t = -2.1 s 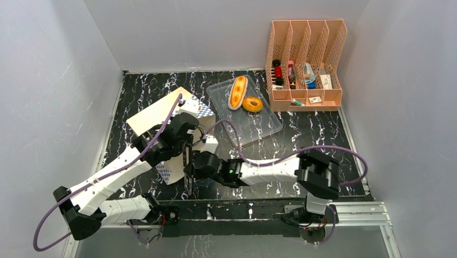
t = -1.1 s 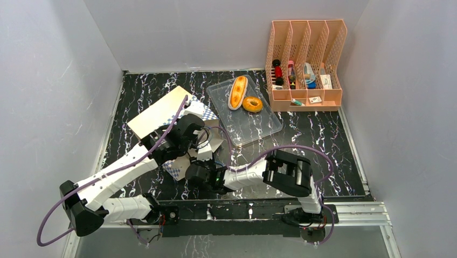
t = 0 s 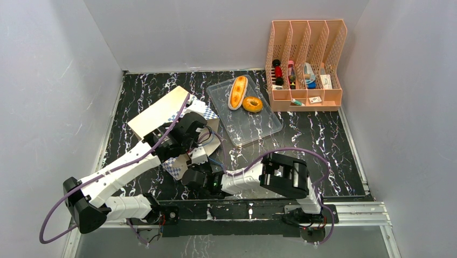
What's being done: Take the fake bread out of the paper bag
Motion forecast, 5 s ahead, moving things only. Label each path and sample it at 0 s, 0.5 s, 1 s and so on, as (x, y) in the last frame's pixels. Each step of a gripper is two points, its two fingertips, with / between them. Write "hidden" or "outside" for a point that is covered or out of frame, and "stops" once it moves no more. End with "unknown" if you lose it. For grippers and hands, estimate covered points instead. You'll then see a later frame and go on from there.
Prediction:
blue checkered paper bag: (175, 132) (174, 131) (175, 129) (182, 126) (186, 125) (188, 124) (189, 122) (190, 119) (191, 118) (192, 125) (193, 125)
black and metal tongs: (189, 157) (185, 154) hidden hidden hidden hidden hidden hidden hidden (198, 161) (201, 165)
robot's left gripper: (192, 135)/(192, 135) (190, 135)/(190, 135) (190, 133)/(190, 133) (191, 131)/(191, 131) (194, 131)/(194, 131) (199, 131)/(199, 131) (199, 128)/(199, 128) (201, 126)/(201, 126) (203, 128)/(203, 128) (199, 132)/(199, 132) (199, 135)/(199, 135)
robot's right gripper: (195, 167)/(200, 165) (192, 162)/(197, 160) (188, 158)/(193, 156) (189, 155)/(194, 153) (194, 154)/(199, 153) (199, 155)/(205, 154) (199, 150)/(205, 149) (204, 145)/(205, 145) (210, 154)/(211, 154) (213, 167)/(214, 167) (211, 173)/(212, 173)

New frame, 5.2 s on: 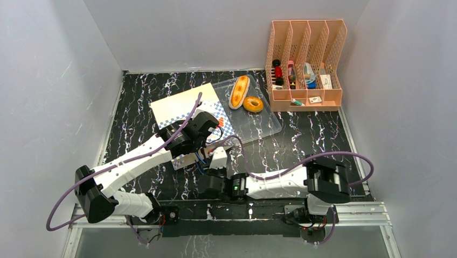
blue checkered paper bag: (193, 125) (193, 126) (193, 126) (193, 126) (193, 123) (193, 119) (192, 118) stops
black and metal tongs: (202, 167) (205, 171) (202, 170) (204, 167) (208, 157) (209, 147) hidden hidden hidden hidden (208, 152)
robot's left gripper: (198, 136)/(198, 136) (199, 134)/(199, 134) (190, 137)/(197, 138) (183, 151)/(197, 153) (182, 154)/(196, 156) (179, 150)/(193, 152) (180, 144)/(194, 147) (182, 137)/(195, 140) (186, 135)/(191, 136) (190, 133)/(191, 133) (191, 132)/(192, 132)
robot's right gripper: (206, 176)/(209, 175) (204, 176)/(207, 176) (200, 174)/(202, 175) (203, 170)/(205, 172) (209, 161)/(210, 163) (213, 152)/(214, 154) (210, 150)/(211, 152) (210, 150)/(212, 152) (211, 150)/(212, 152) (209, 153)/(211, 155) (206, 157)/(208, 160)

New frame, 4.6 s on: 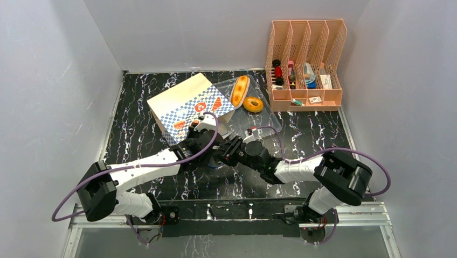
blue checkered paper bag: (191, 115) (191, 115) (191, 115) (191, 115) (191, 115) (190, 117) (189, 118) (186, 120) stops
brown bread slice: hidden hidden hidden hidden hidden hidden (208, 147) (234, 147) (247, 120) (240, 110) (230, 103)
black and metal tongs: hidden (208, 152) (206, 153) (203, 148) (203, 141) (210, 154) (218, 169) (241, 171) (248, 148) (242, 135) (233, 123)
robot's left gripper: (190, 133)/(191, 133) (191, 132)/(192, 132) (191, 132)/(191, 132) (191, 132)/(191, 132) (191, 131)/(191, 132) (189, 132)/(190, 132) (187, 133)/(187, 133) (175, 128)/(176, 128) (170, 130)/(170, 130) stops
robot's right gripper: (210, 151)/(211, 153) (206, 157)/(208, 159) (206, 159)/(207, 162) (204, 157)/(205, 160) (202, 150)/(203, 153) (205, 148)/(205, 149) (209, 158)/(210, 159) (232, 182)/(233, 183) (250, 173)/(251, 174) (246, 138)/(247, 139) (228, 115)/(229, 115)

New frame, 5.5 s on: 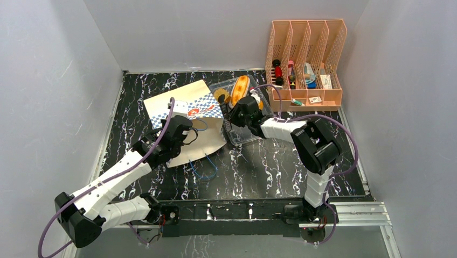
black and metal tongs: (226, 113) (228, 115) (230, 118) (240, 120) (247, 128) (233, 146) (214, 156) (204, 146) (197, 142) (196, 144) (199, 147)
robot's left gripper: (172, 131)/(172, 132) (173, 131)/(173, 131) (174, 130)/(174, 130) (175, 131)/(175, 131) (177, 132)/(177, 132) (180, 132)/(180, 132) (182, 133)/(182, 133) (183, 135)/(183, 135) stops
robot's right gripper: (225, 117)/(227, 118) (226, 117)/(230, 120) (230, 119)/(233, 122) (240, 127)/(242, 129) (250, 137)/(252, 138) (230, 168)/(233, 168) (208, 156)/(211, 157) (198, 146)/(203, 148) (195, 144)/(200, 145) (192, 139)/(197, 140) (202, 149)/(210, 150)

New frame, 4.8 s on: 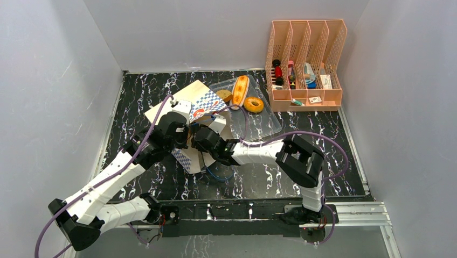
black and metal tongs: (198, 145) (200, 149) (201, 150) (201, 150) (198, 150) (195, 149) (194, 149) (194, 152) (195, 155) (194, 148) (192, 142)
robot's right gripper: (193, 139)/(199, 141) (203, 150)/(210, 150) (202, 151)/(209, 152) (201, 154)/(208, 154) (199, 155)/(204, 155) (194, 155)/(199, 155) (192, 155)/(197, 155) (189, 157)/(194, 157) (192, 163)/(196, 163) (192, 158)/(196, 159) (190, 149)/(194, 150)

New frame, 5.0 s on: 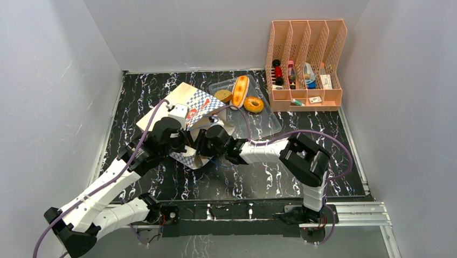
blue checkered paper bag: (185, 127) (184, 130) (182, 132) (187, 134) (191, 136) (192, 136) (191, 136) (188, 135) (187, 135) (191, 133) (196, 134)
black and metal tongs: (192, 142) (193, 144) (194, 145) (197, 146) (202, 146) hidden hidden hidden (209, 146) (216, 141) (214, 150)
robot's left gripper: (186, 139)/(186, 139) (186, 140)/(186, 140) (188, 145)/(188, 145) (192, 147)/(192, 147) (202, 151)/(202, 151) (206, 150)/(206, 150) (207, 151)/(207, 151) (203, 150)/(203, 150) (196, 141)/(196, 141) (195, 139)/(195, 139) (208, 141)/(208, 141)
robot's right gripper: (190, 150)/(194, 150) (195, 153)/(199, 154) (194, 149)/(198, 150) (203, 147)/(206, 149) (204, 147)/(207, 149) (204, 152)/(207, 153) (194, 149)/(197, 150) (191, 150)/(194, 152) (212, 144)/(215, 146) (227, 144)/(231, 146) (231, 150)/(231, 150)

